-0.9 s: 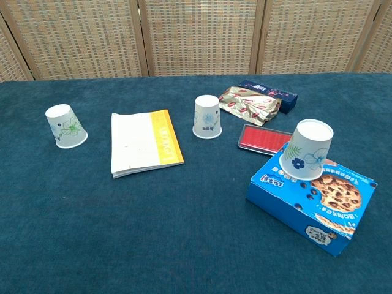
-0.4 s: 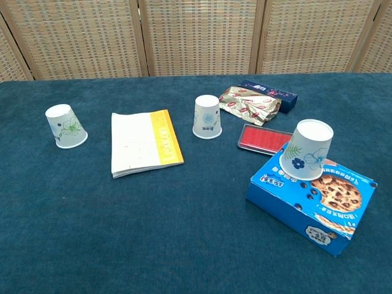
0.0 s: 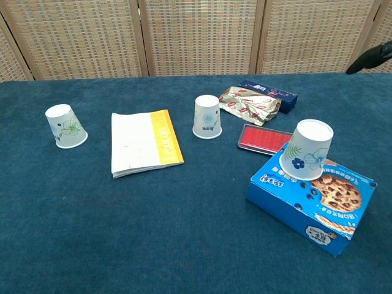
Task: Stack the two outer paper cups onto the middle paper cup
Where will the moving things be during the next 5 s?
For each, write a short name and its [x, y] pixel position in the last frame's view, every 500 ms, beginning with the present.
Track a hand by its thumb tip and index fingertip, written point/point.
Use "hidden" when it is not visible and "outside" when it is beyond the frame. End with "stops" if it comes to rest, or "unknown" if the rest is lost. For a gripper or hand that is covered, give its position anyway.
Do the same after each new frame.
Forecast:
paper cup with blue flowers: [306, 151] [306, 151] [306, 151] [296, 133] [261, 98] [224, 78] [210, 82] [208, 93] [207, 112] stops
right robot hand: [391, 132]/[347, 73] [343, 153]/[295, 101] [323, 149]/[293, 117] [304, 126]/[285, 105] [265, 89]/[251, 72] [222, 68]/[212, 54] [205, 73]/[197, 59] [206, 74]/[192, 47] [241, 76]/[212, 25] [344, 84]/[306, 17] outside

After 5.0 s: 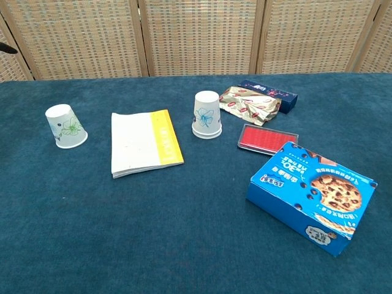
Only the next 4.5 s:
paper cup with green flower: [66, 127] [66, 127] [66, 127] [67, 115] [121, 51] [180, 54] [203, 72] [206, 88] [206, 108] [206, 108]
left robot hand: [0, 101]/[17, 52] [35, 125]/[62, 86] [53, 129]/[71, 105] [58, 114]/[69, 95] [110, 48]/[120, 26] [174, 50]/[185, 30] [200, 68]/[211, 50] [205, 79]/[218, 55] [187, 77]/[210, 21] [103, 74]/[118, 7]

